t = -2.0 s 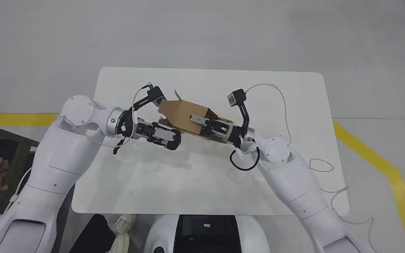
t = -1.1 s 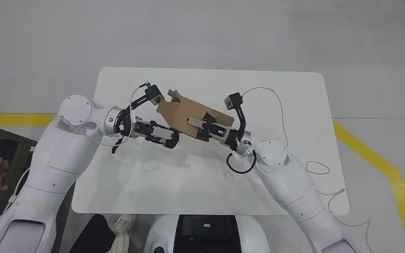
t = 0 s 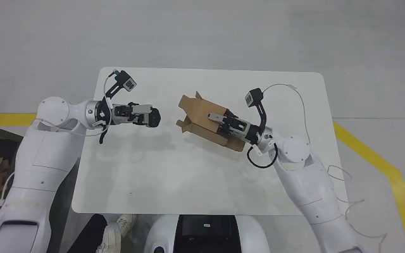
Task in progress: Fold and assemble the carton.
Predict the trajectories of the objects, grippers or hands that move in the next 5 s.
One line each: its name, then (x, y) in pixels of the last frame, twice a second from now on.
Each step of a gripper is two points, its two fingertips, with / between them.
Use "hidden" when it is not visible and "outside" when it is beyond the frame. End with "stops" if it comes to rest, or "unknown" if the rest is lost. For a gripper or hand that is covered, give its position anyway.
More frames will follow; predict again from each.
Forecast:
brown cardboard carton: (208, 122) (209, 121) (209, 121) (209, 121) (209, 121) (209, 121) (209, 121) (209, 121) (208, 123) (205, 127) (202, 131)
robot's left gripper: (160, 118)/(151, 108) (160, 117)/(150, 106) (163, 117)/(153, 108) (162, 109)/(159, 122) (162, 106)/(162, 131) (156, 102)/(159, 130) (166, 106)/(176, 139) (165, 106)/(175, 141) (168, 112)/(178, 146) (178, 123)/(182, 161) (183, 130)/(180, 172)
robot's right gripper: (208, 115)/(208, 115) (210, 115)/(210, 115) (210, 115)/(210, 115) (210, 115)/(210, 115) (210, 115)/(210, 115) (210, 115)/(210, 115) (210, 115)/(210, 115) (210, 115)/(210, 115) (210, 115)/(210, 115) (205, 123)/(205, 123) (201, 126)/(201, 126)

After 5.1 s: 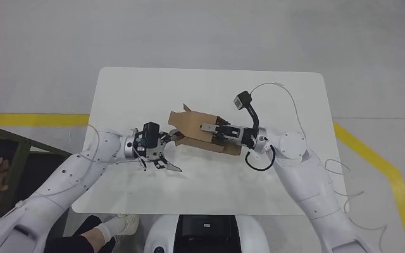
brown cardboard carton: (202, 132) (201, 132) (199, 134) (198, 136) (198, 139) stops
robot's left gripper: (184, 130)/(181, 172) (185, 128)/(182, 172) (187, 126)/(184, 170) (187, 127)/(184, 170) (188, 128)/(184, 169) (190, 138)/(188, 159) (184, 134)/(183, 155) (182, 133)/(181, 150) (185, 137)/(184, 150) (187, 142)/(186, 152) (179, 133)/(179, 143)
robot's right gripper: (200, 126)/(200, 126) (200, 128)/(200, 128) (197, 133)/(197, 133) (197, 134)/(197, 134) (197, 137)/(197, 137) (196, 141)/(196, 141) stops

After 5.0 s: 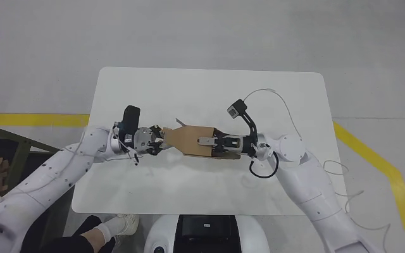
brown cardboard carton: (198, 142) (197, 144) (193, 152) (193, 150) (193, 150) (193, 150) (192, 150) (192, 151) (193, 147) (195, 143) (197, 139)
robot's left gripper: (179, 133)/(179, 143) (159, 107)/(163, 133) (156, 95)/(163, 129) (167, 101)/(172, 136) (172, 107)/(174, 145) (176, 109)/(177, 147) (178, 110)/(178, 149) (178, 109)/(179, 147) (177, 108)/(178, 146) (166, 104)/(170, 141) (172, 107)/(174, 147)
robot's right gripper: (198, 141)/(198, 141) (197, 144)/(196, 144) (191, 152)/(191, 152) (192, 150)/(192, 150) (192, 150)/(191, 150) (191, 150)/(191, 150) (190, 151)/(190, 151) (190, 151)/(190, 151) (190, 152)/(189, 152) (198, 138)/(198, 138) (195, 138)/(195, 138)

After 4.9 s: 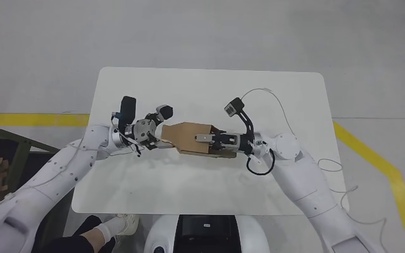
brown cardboard carton: (197, 139) (196, 141) (201, 138) (198, 140) (197, 143) (197, 145) stops
robot's left gripper: (171, 107)/(173, 147) (176, 108)/(177, 148) (159, 98)/(164, 138) (156, 97)/(163, 137) (160, 100)/(168, 136) (164, 102)/(170, 139) (163, 103)/(169, 139) (167, 106)/(172, 142) (174, 110)/(178, 146) (178, 111)/(180, 148) (178, 110)/(180, 148)
robot's right gripper: (195, 137)/(195, 137) (194, 139)/(194, 140) (200, 133)/(200, 133) (194, 139)/(194, 139) (193, 142)/(193, 142) (192, 143)/(192, 143) (192, 145)/(192, 145) (192, 145)/(192, 145) (191, 146)/(191, 146) stops

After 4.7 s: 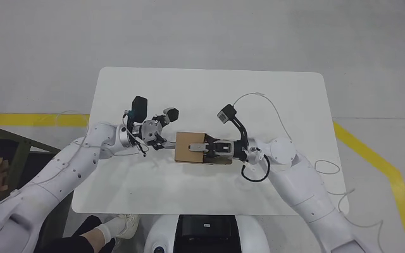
brown cardboard carton: (197, 148) (199, 147) (202, 146) (202, 147) (203, 145) (204, 144) (205, 143) (206, 143) (207, 142) (206, 143) (205, 146)
robot's left gripper: (177, 110)/(180, 148) (175, 109)/(178, 146) (170, 118)/(173, 154) (180, 127)/(182, 163) (188, 125)/(190, 160) (191, 123)/(193, 159) (192, 121)/(191, 158) (194, 120)/(194, 157) (197, 122)/(196, 158) (199, 123)/(197, 160) (200, 127)/(197, 164)
robot's right gripper: (189, 147)/(189, 147) (190, 146)/(190, 146) (194, 142)/(194, 142) (194, 144)/(194, 144) (192, 142)/(194, 146) (198, 137)/(202, 147) (208, 138)/(212, 143) (215, 151)/(220, 156) (213, 150)/(217, 156) (208, 147)/(212, 151) (203, 145)/(206, 149)

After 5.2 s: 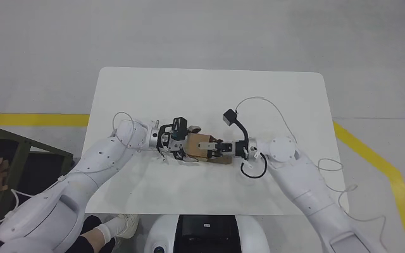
robot's left gripper: (200, 127)/(197, 164) (199, 127)/(196, 164) (197, 126)/(195, 163) (197, 126)/(195, 163) (197, 127)/(194, 164) (197, 127)/(194, 164) (196, 127)/(194, 164) (196, 126)/(194, 163) (195, 125)/(194, 161) (193, 122)/(194, 158) (192, 121)/(194, 156)
robot's right gripper: (200, 146)/(204, 149) (202, 141)/(203, 147) (221, 136)/(219, 140) (221, 125)/(220, 133) (212, 143)/(215, 145) (212, 136)/(211, 144) (208, 138)/(205, 147) (205, 136)/(201, 147) (205, 133)/(201, 144) (205, 129)/(202, 141) (217, 129)/(213, 139)

